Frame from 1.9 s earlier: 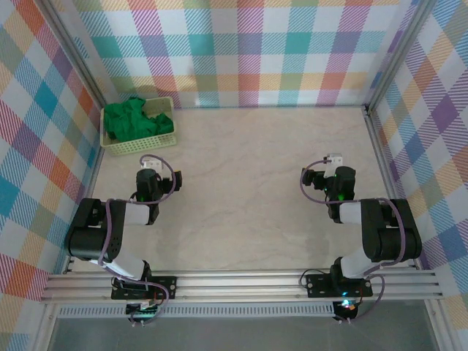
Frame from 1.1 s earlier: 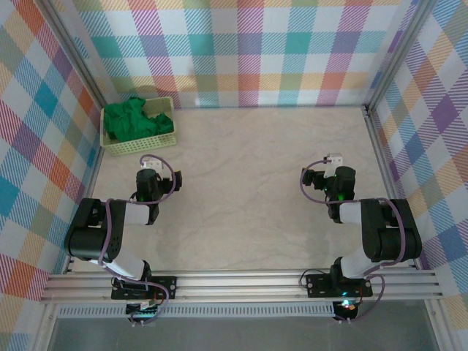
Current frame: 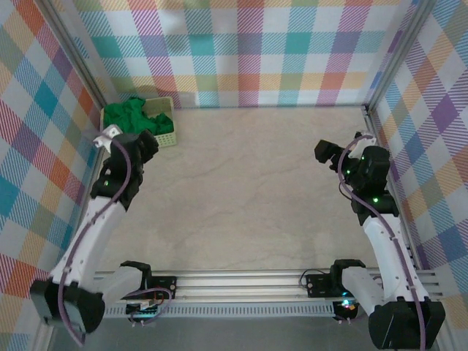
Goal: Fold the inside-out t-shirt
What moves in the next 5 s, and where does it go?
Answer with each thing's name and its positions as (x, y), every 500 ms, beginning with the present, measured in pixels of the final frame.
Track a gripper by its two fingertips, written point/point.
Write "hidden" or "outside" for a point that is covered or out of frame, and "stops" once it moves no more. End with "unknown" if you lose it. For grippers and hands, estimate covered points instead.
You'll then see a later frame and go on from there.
green t-shirt: (134, 122) (134, 122) (137, 121) (140, 121) (141, 117) (164, 87) (225, 133) (246, 183) (241, 192) stops
robot's left gripper: (120, 154)/(144, 137) (127, 134)/(148, 119) (132, 131)/(149, 119) (142, 128)/(144, 126) (130, 100)/(131, 99) (131, 28)/(132, 27) (238, 110)/(240, 109) (220, 183)/(237, 182) (192, 185)/(215, 179) (210, 188)/(225, 185) (212, 183)/(214, 183)
robot's right gripper: (322, 142)/(345, 150) (310, 155)/(331, 164) (306, 165)/(325, 174) (305, 165)/(324, 174) (306, 170)/(325, 179) (307, 172)/(325, 181) (306, 176)/(325, 186) (291, 183)/(310, 191) (260, 196)/(281, 199) (256, 186)/(265, 187) (260, 179)/(261, 179)

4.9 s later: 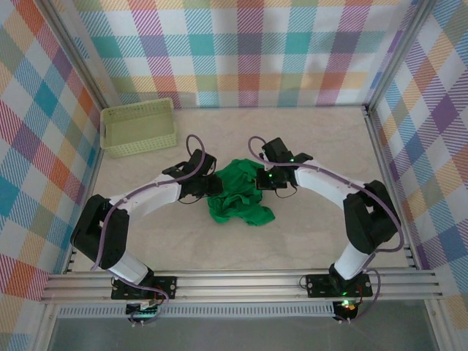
green t-shirt: (239, 191) (241, 191) (244, 191) (243, 191) (242, 191) (246, 183) (249, 184) (246, 194) (239, 200) (235, 201) (234, 201)
robot's left gripper: (213, 188)/(219, 187) (199, 135)/(201, 134) (201, 194)/(220, 194) (211, 184)/(232, 184) (231, 179)/(242, 179) (234, 173)/(235, 173) (174, 130)/(174, 130) (181, 182)/(182, 182) (182, 204)/(199, 200) (215, 170)/(237, 167) (236, 165)/(254, 164)
robot's right gripper: (259, 185)/(259, 185) (260, 135)/(260, 135) (277, 203)/(277, 203) (278, 203)/(290, 204) (276, 206)/(287, 208) (287, 201)/(287, 201) (322, 143)/(323, 143) (295, 158)/(296, 158) (261, 152)/(276, 151) (294, 192)/(313, 196) (286, 207)/(298, 211)

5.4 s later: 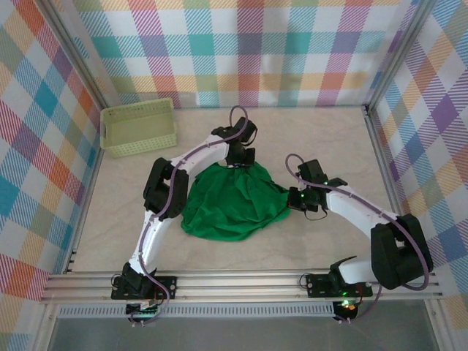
green t-shirt: (233, 201) (255, 175) (248, 169) (257, 198) (257, 203) (255, 202) (243, 180) (232, 168) (232, 187) (239, 195) (242, 188)
robot's left gripper: (247, 166)/(247, 166) (228, 125)/(228, 125) (197, 115)/(197, 115) (200, 181)/(200, 181) (192, 183)/(192, 183) (192, 183)/(193, 183) (179, 150)/(180, 150) (137, 120)/(138, 120) (143, 108)/(143, 108) (187, 130)/(188, 129) (170, 132)/(171, 132)
robot's right gripper: (291, 203)/(291, 204) (306, 158)/(307, 158) (314, 133)/(315, 133) (283, 204)/(295, 205) (276, 207)/(289, 207) (281, 212)/(283, 212) (295, 163)/(296, 163) (317, 137)/(317, 137) (334, 126)/(334, 126) (297, 132)/(297, 132) (311, 132)/(312, 132)

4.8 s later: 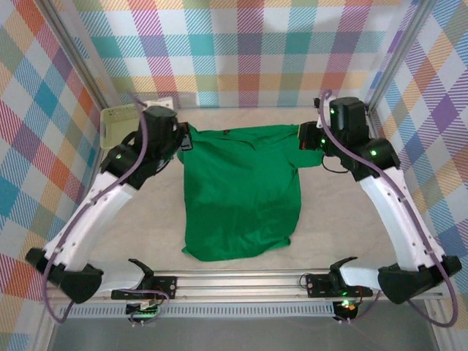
green t-shirt: (243, 188) (241, 187) (234, 184) (240, 185) (245, 186) stops
robot's left gripper: (182, 128)/(183, 127) (163, 134)/(164, 134) (138, 120)/(138, 120) (195, 114)/(196, 114) (202, 112)/(211, 110) (185, 121)/(206, 118) (194, 184)/(215, 182) (195, 207)/(213, 204) (195, 208)/(214, 205) (193, 209)/(213, 205) (191, 206)/(214, 205)
robot's right gripper: (302, 129)/(302, 129) (320, 142)/(320, 141) (343, 134)/(343, 134) (303, 119)/(303, 119) (288, 118)/(294, 118) (286, 123)/(301, 125) (270, 196)/(284, 195) (268, 241)/(281, 239) (271, 244)/(283, 242) (280, 240)/(280, 240) (286, 229)/(287, 229)

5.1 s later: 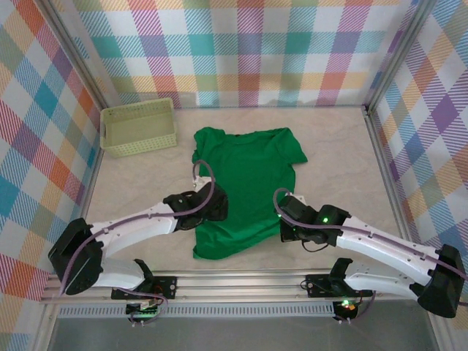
green t-shirt: (246, 187) (246, 187) (246, 187) (246, 186) (247, 186) (248, 185) (249, 183) (249, 182) (249, 179) (249, 173) (250, 171)
robot's left gripper: (197, 204)/(221, 206) (235, 211)/(258, 229) (242, 213)/(263, 231) (241, 210)/(249, 216) (245, 206)/(246, 206) (251, 197)/(252, 197) (254, 192)/(254, 192) (256, 188)/(257, 189) (258, 178)/(259, 179) (259, 162)/(260, 162) (245, 154)/(246, 154)
robot's right gripper: (288, 228)/(288, 228) (287, 217)/(288, 216) (288, 211)/(289, 211) (291, 207)/(292, 207) (282, 212)/(290, 211) (258, 235)/(271, 228) (244, 241)/(256, 231) (245, 229)/(260, 220) (243, 200)/(260, 195) (241, 182)/(258, 179) (242, 178)/(258, 179)

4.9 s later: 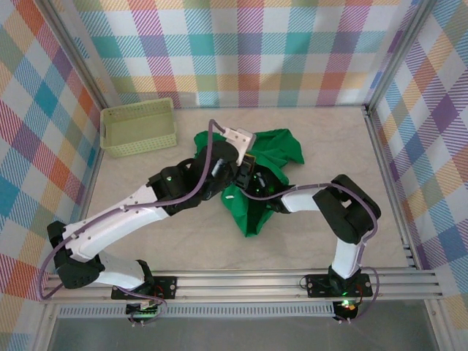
green t-shirt: (249, 171) (251, 169) (250, 166) (249, 162) (245, 163) (242, 173) (244, 185) (248, 196) (254, 201) (255, 202) (248, 202)
robot's left gripper: (249, 155)/(250, 155) (252, 151)/(253, 151) (282, 145)/(283, 145) (277, 136)/(278, 136) (234, 114)/(235, 114) (194, 115)/(195, 115) (196, 155)/(197, 155) (193, 175)/(194, 174) (201, 181)/(223, 181) (234, 189)/(251, 194) (230, 175)/(232, 174)
robot's right gripper: (240, 180)/(257, 180) (235, 168)/(254, 170) (233, 161)/(256, 163) (236, 161)/(257, 162) (252, 171)/(253, 171) (253, 188)/(253, 188) (253, 187)/(253, 187) (257, 197)/(257, 197) (255, 196)/(256, 196) (252, 199)/(253, 199) (244, 204)/(245, 204)

